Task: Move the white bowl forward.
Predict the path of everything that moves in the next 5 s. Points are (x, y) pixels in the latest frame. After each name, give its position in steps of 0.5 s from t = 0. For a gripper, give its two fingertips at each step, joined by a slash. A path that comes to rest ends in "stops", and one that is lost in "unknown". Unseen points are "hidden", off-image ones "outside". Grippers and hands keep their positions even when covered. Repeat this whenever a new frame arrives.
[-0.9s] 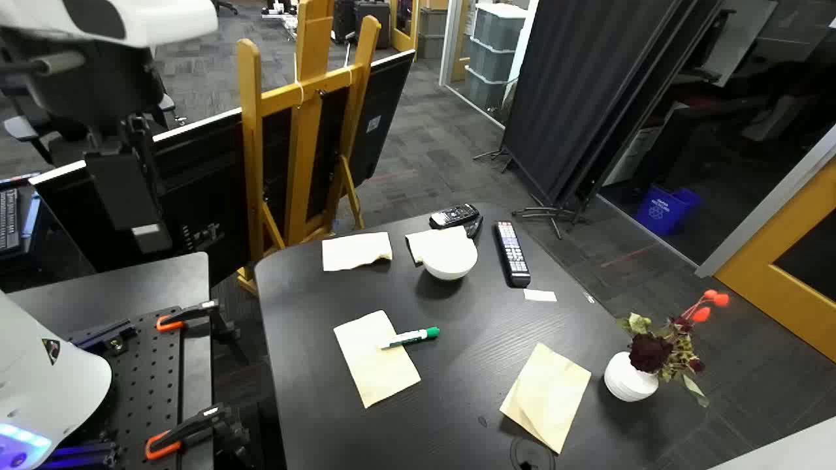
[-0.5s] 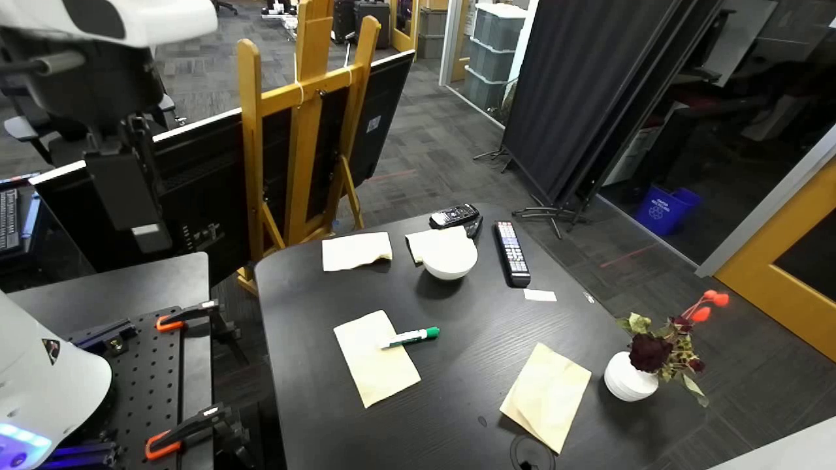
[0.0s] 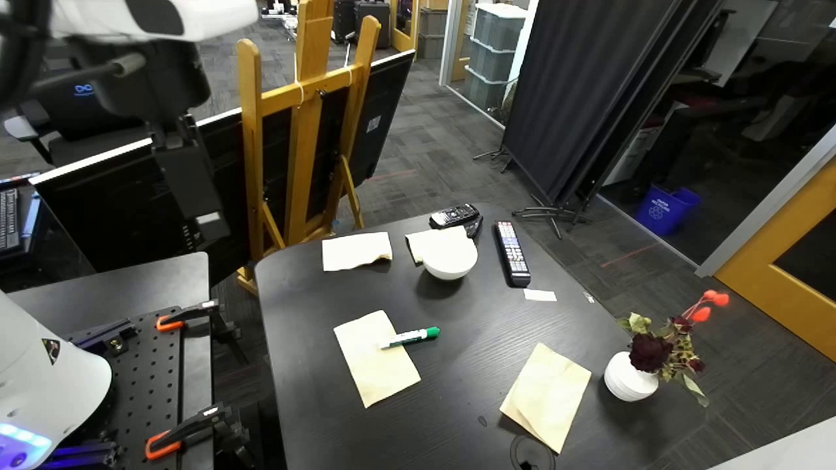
gripper: (225, 233)/(209, 188) (351, 228)/(326, 193) (415, 223)/(393, 193) (452, 240)/(433, 211) (473, 255)/(454, 226) (476, 261)/(458, 232) (468, 274)/(452, 244) (456, 280)/(443, 250) (454, 286)/(442, 255) (457, 287)/(446, 257) (455, 281)/(451, 269)

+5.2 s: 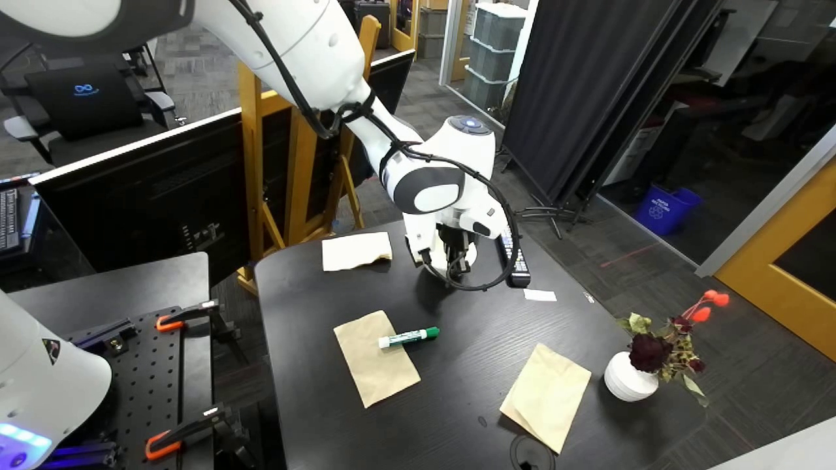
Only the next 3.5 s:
white bowl: (449, 257) (449, 254) (445, 260) (416, 267) (379, 273) (356, 277) stops
gripper: (454, 278)/(452, 272) (455, 273)/(454, 270) (451, 278)/(450, 275) (427, 287)/(426, 283) (391, 293)/(390, 289) (368, 296)/(366, 292) (371, 295)/(367, 288) (386, 290)/(370, 266)

